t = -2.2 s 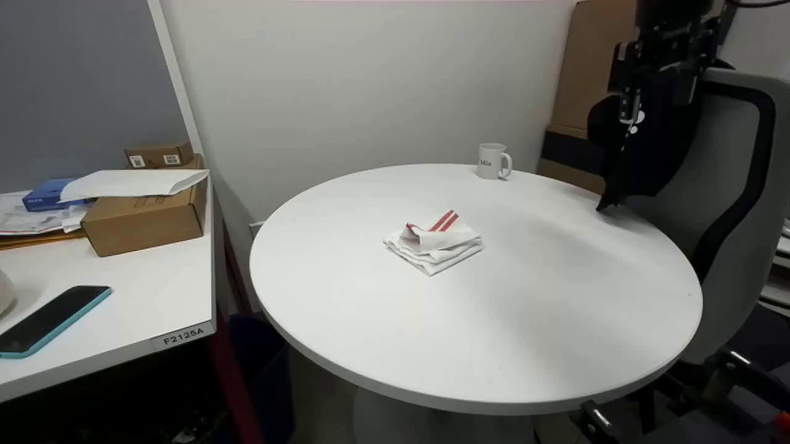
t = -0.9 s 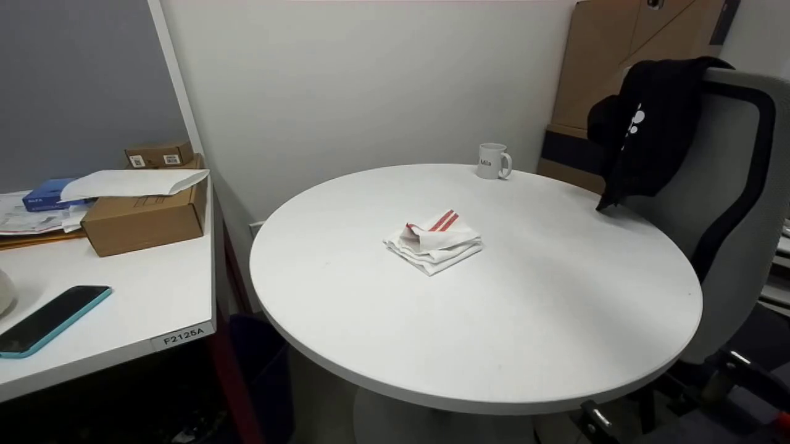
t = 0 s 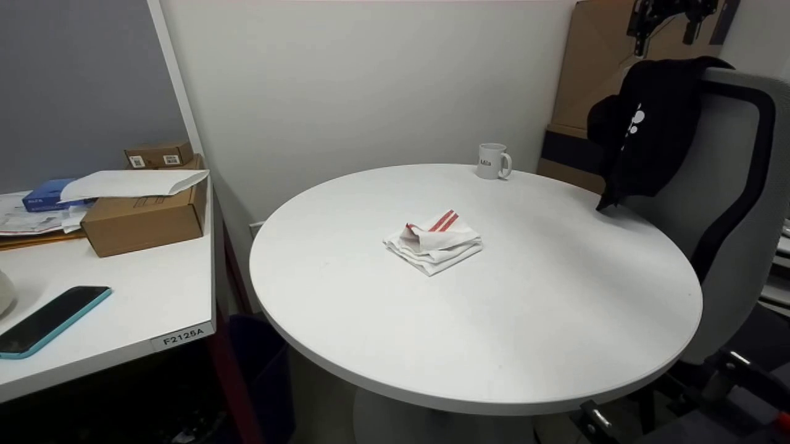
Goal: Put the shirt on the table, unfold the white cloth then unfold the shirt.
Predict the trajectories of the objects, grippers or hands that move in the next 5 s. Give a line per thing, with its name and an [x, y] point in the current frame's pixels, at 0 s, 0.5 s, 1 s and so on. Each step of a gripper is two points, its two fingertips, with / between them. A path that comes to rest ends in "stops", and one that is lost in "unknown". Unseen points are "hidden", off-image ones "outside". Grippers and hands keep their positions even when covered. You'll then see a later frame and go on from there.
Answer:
black shirt: [650, 126] [650, 126] [650, 126] [650, 126] [650, 126] [654, 114] [657, 77] [647, 40] [628, 16] [612, 30] [600, 69]
gripper: [686, 44]/[642, 59] [703, 49]/[658, 64] [712, 55]/[665, 69] [720, 58]/[683, 70] [705, 66]/[693, 70] [699, 52]/[694, 54] outside outside outside outside outside

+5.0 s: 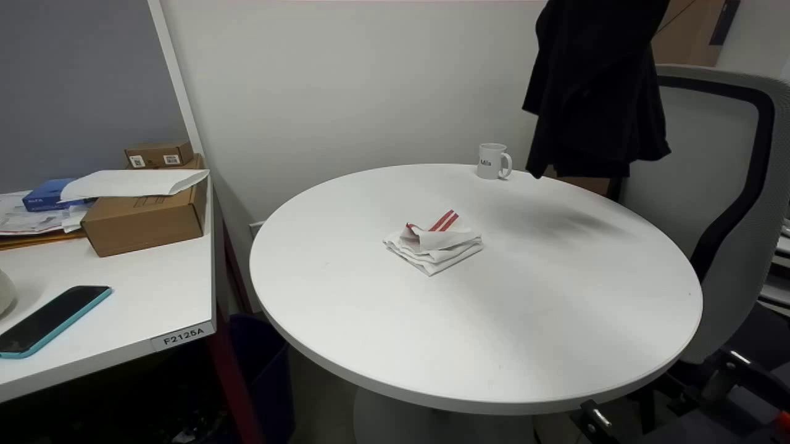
black shirt: [600, 69] [616, 107] [632, 144] [624, 164] [602, 172] [586, 179] [582, 196] [579, 214] [578, 222] stops
gripper: outside outside [689, 24]/[688, 23] [672, 46]/[671, 45] [625, 70]/[624, 70] [598, 84]/[592, 85] [600, 56]/[581, 59] [590, 60]/[569, 62] [563, 95]/[543, 98] [525, 127]/[501, 135] [514, 145]/[483, 154]

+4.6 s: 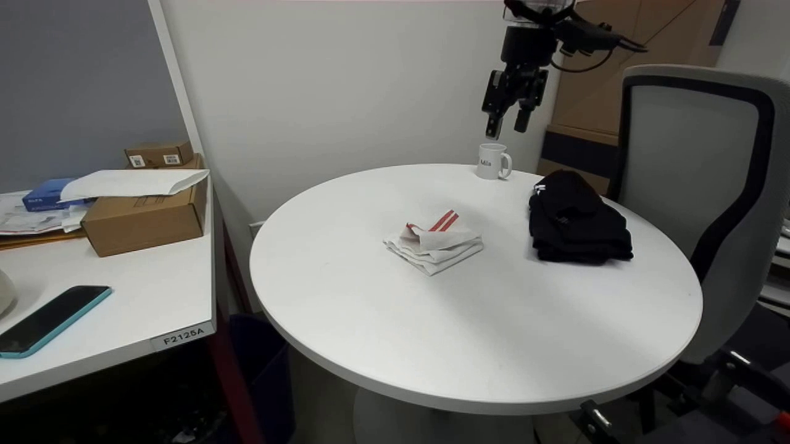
gripper: [519, 132]/[493, 140] [515, 148]/[483, 157] [519, 169]/[482, 177] [512, 182]/[471, 188] [504, 192]/[462, 196] [499, 201]/[455, 203] [491, 215]/[448, 217] [489, 223]/[446, 226] [488, 228]/[445, 231] stops

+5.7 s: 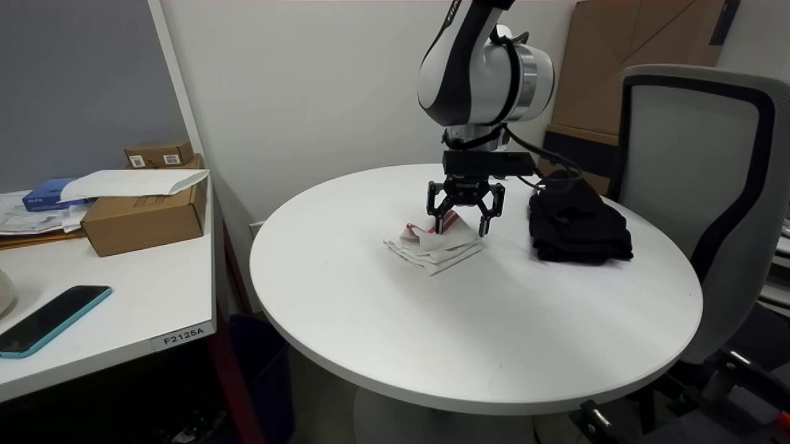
white cloth with red stripes: [433, 242] [433, 242] [433, 243] [433, 240] [434, 227] [436, 202] [455, 163] [485, 120] [499, 92] [522, 75] [514, 90]
gripper: [480, 236]/[441, 236] [466, 240]/[447, 240] [458, 241]/[453, 241] [454, 238]/[454, 238] [448, 167]/[448, 167] [457, 104]/[457, 104] [495, 19]/[495, 19] outside outside outside outside

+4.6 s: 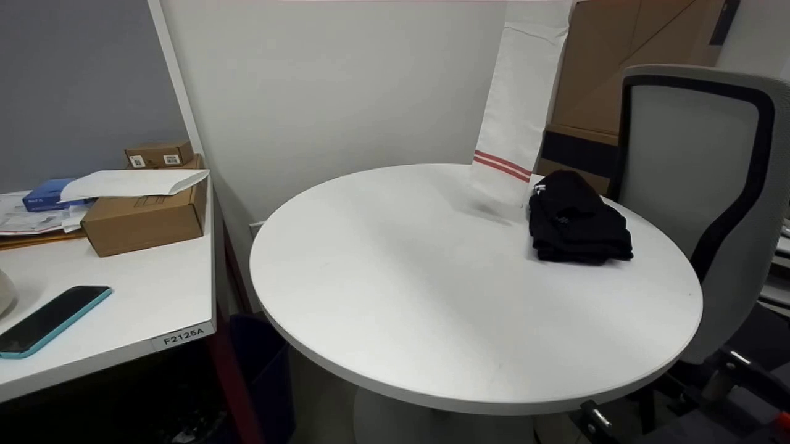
white cloth with red stripes: [527, 72] [510, 95] [494, 118] [473, 137] [443, 150] [387, 148] [347, 124] [378, 100] [400, 86] [410, 86] [395, 113]
gripper: outside outside outside [468, 18]/[468, 18] [421, 37]/[421, 37] outside outside outside outside outside [392, 3]/[392, 3]

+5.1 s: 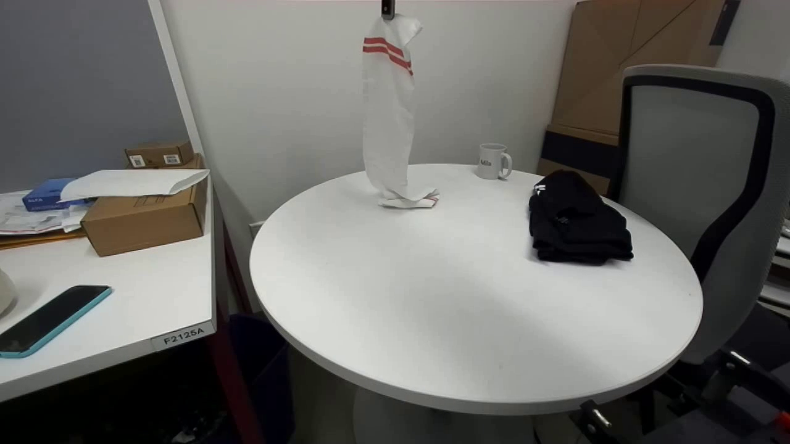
white cloth with red stripes: [391, 121] [342, 120] [293, 118] [262, 120] [310, 134] [365, 149] [407, 161] [405, 185] [402, 209] [401, 222] [401, 222]
gripper: [390, 18]/[390, 18] outside outside outside outside outside [440, 12]/[440, 12] [467, 32]/[459, 38] [496, 9]/[476, 21] [525, 17]/[499, 26] [543, 51]/[512, 53]

